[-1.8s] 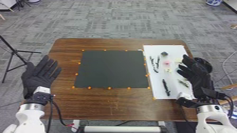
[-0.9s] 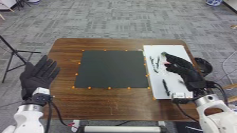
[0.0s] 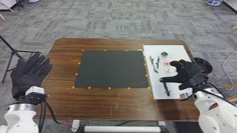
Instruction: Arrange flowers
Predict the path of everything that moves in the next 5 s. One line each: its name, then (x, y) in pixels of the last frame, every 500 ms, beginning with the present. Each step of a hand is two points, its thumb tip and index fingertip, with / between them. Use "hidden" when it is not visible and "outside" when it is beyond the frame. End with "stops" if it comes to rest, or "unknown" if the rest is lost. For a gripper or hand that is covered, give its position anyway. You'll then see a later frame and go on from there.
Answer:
single dark green sprig: (166, 88) (166, 88) (166, 88) (166, 88) (166, 87) (164, 87) (156, 77) (131, 63) (109, 57) (99, 68) (96, 68)
left black-gloved robot hand: (21, 59)/(38, 52) (24, 61)/(41, 54) (25, 62)/(42, 55) (26, 62)/(43, 55) (27, 63)/(44, 56) (26, 63)/(44, 57) (25, 64)/(42, 58) (14, 66)/(33, 60) (9, 68)/(29, 62) (11, 66)/(30, 60) (8, 66)/(28, 58)
right black-gloved robot hand: (160, 80)/(171, 63) (163, 78)/(172, 64) (163, 83)/(172, 70) (159, 91)/(165, 78) (163, 91)/(164, 81) (161, 90)/(162, 81) (154, 81)/(155, 72) (130, 67)/(132, 59) (106, 64)/(108, 56) (95, 73)/(98, 66) (92, 73)/(96, 67)

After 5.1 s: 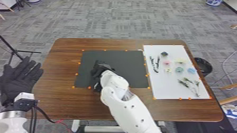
single dark green sprig: (95, 68) (95, 69) (95, 70) (97, 70) (97, 72) (94, 74) (94, 79) stops
left black-gloved robot hand: (7, 65)/(28, 58) (9, 63)/(29, 54) (11, 62)/(31, 53) (11, 62)/(30, 54) (15, 64)/(33, 55) (23, 64)/(40, 56) (22, 63)/(40, 55) (20, 62)/(38, 54) (19, 63)/(37, 55) (18, 63)/(35, 55) (19, 65)/(36, 57)
right black-gloved robot hand: (91, 72)/(96, 66) (90, 74)/(95, 67) (89, 75)/(96, 67) (91, 72)/(99, 64) (93, 74)/(100, 67) (90, 76)/(97, 69) (98, 70)/(107, 62) (121, 58)/(129, 52) (151, 67)/(160, 60) (181, 75)/(191, 69) (194, 84)/(204, 76)

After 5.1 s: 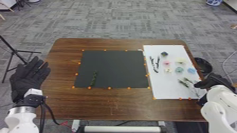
branched leafy green sprig: (190, 86) (190, 86) (190, 86) (184, 82) (162, 67) (121, 67) (114, 73) (109, 79) stops
right black-gloved robot hand: (194, 86)/(205, 77) (193, 90)/(204, 81) (194, 90)/(201, 83) (190, 84)/(196, 79) (168, 69)/(173, 63) (126, 66)/(130, 59) (118, 70)/(120, 62) (113, 77)/(116, 69) (111, 72)/(118, 63) (110, 77)/(117, 67) (109, 84)/(114, 74)

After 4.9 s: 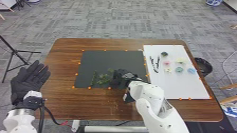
branched leafy green sprig: (107, 78) (110, 77) (112, 78) stops
left black-gloved robot hand: (23, 68)/(37, 61) (23, 68)/(38, 61) (24, 68)/(39, 61) (23, 68)/(38, 61) (22, 69)/(38, 62) (23, 69)/(38, 62) (24, 69)/(39, 62) (25, 69)/(40, 62) (27, 69)/(42, 62) stops
right black-gloved robot hand: (110, 83)/(115, 73) (105, 87)/(111, 77) (103, 88)/(107, 78) (120, 76)/(128, 66) (138, 65)/(148, 53) (147, 62)/(157, 51) (150, 65)/(158, 54) (153, 67)/(160, 58) (153, 69)/(157, 59) (150, 68)/(155, 58) (150, 67)/(154, 57)

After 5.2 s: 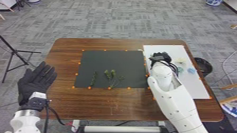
V-shaped dark green sprig: (155, 62) hidden (152, 62) (139, 58) (134, 60) (133, 67) (132, 74) (132, 76) stops
right black-gloved robot hand: (151, 66)/(153, 57) (151, 67)/(154, 58) (147, 67)/(150, 58) (134, 63)/(137, 53) (127, 66)/(131, 55) (126, 74)/(129, 63) (124, 82)/(128, 70) (124, 82)/(129, 71) (126, 76)/(132, 66) stops

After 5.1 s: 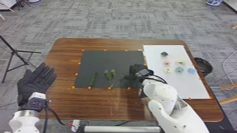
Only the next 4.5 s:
small pale yellow flower: (168, 71) (168, 71) (168, 71) (168, 71) hidden hidden hidden (94, 66) (91, 71) (88, 76)
left black-gloved robot hand: (28, 70)/(44, 64) (28, 69)/(43, 63) (27, 66)/(42, 59) (35, 59)/(50, 53) (37, 55)/(52, 49) (34, 60)/(48, 53) (30, 65)/(45, 58) (26, 69)/(41, 62) (26, 68)/(41, 62) (27, 66)/(42, 59)
right black-gloved robot hand: (124, 77)/(131, 67) (135, 68)/(143, 57) (166, 65)/(170, 55) (167, 70)/(168, 60) (165, 71)/(166, 62) (158, 68)/(159, 59) (134, 65)/(133, 58) (102, 66)/(100, 60) (92, 70)/(90, 64) (89, 75)/(87, 69)

